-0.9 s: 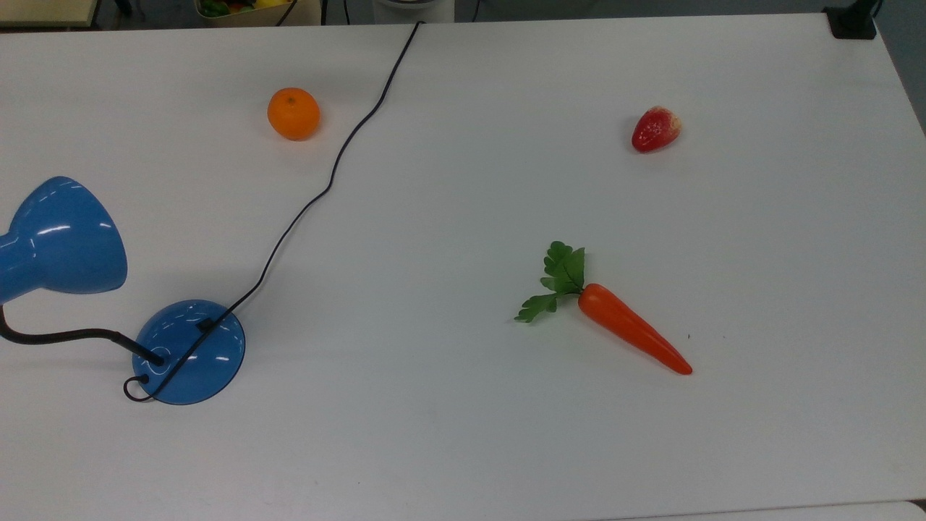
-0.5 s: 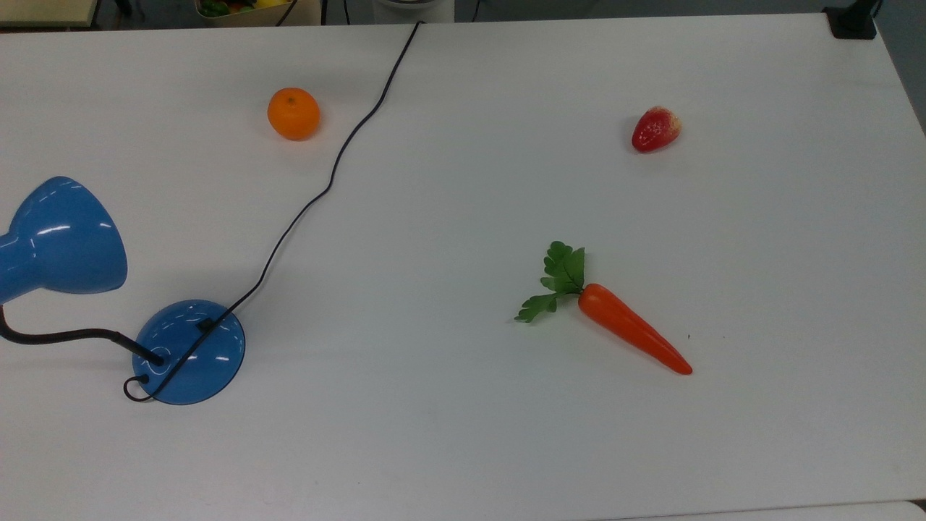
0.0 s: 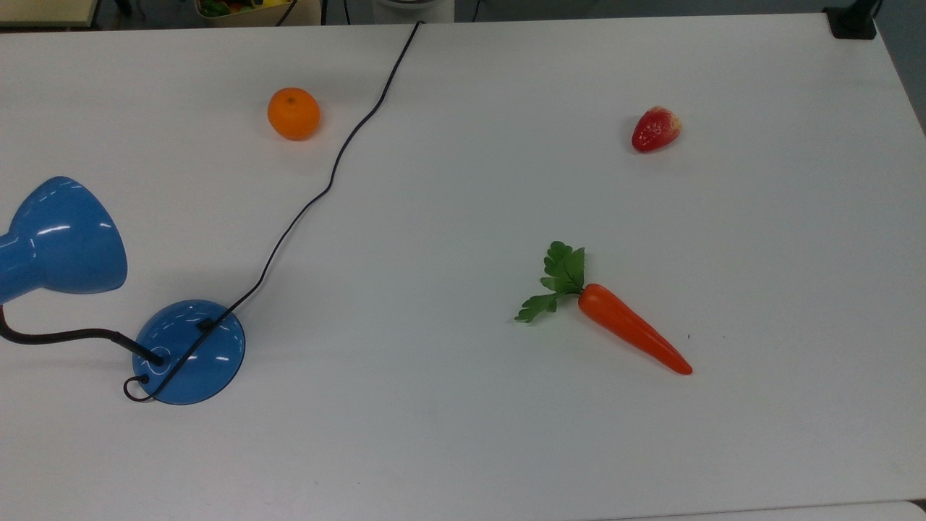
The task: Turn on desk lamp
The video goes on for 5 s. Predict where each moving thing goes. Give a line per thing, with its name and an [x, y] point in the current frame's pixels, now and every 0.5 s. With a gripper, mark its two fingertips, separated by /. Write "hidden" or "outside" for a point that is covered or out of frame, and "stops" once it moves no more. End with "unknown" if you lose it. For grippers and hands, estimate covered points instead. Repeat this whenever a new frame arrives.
gripper: outside/[257, 0] outside [197, 5]/[242, 8] [201, 37]/[208, 38] [189, 108]/[190, 108] [214, 186]/[215, 187] [208, 259]/[209, 259] [204, 295]/[205, 295] [181, 306]/[181, 306] [186, 313]/[186, 313] [195, 317]/[195, 317]

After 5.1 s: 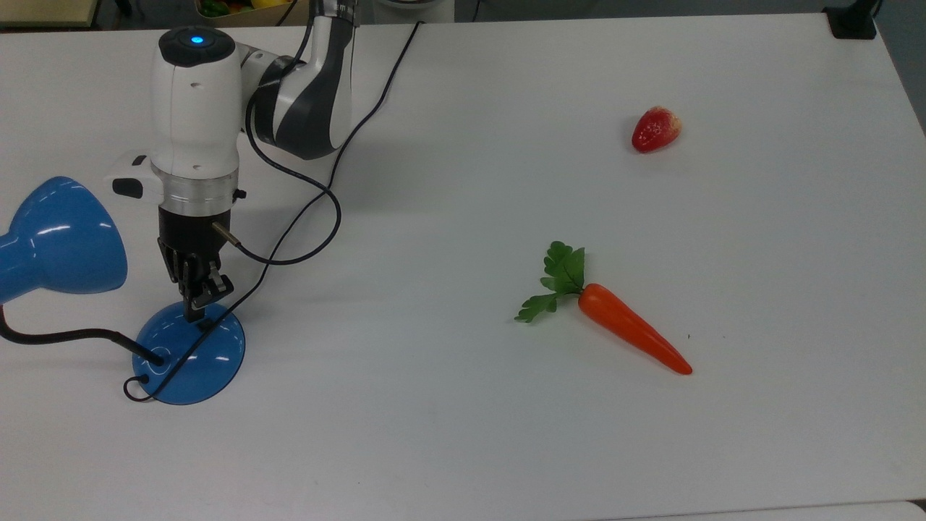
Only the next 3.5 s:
gripper: [195, 317]/[195, 317] [196, 324]/[196, 324] [196, 328]/[197, 329] [185, 329]/[185, 329] [192, 277]/[193, 278] [244, 199]/[246, 200] [248, 93]/[288, 97] [245, 43]/[318, 46]

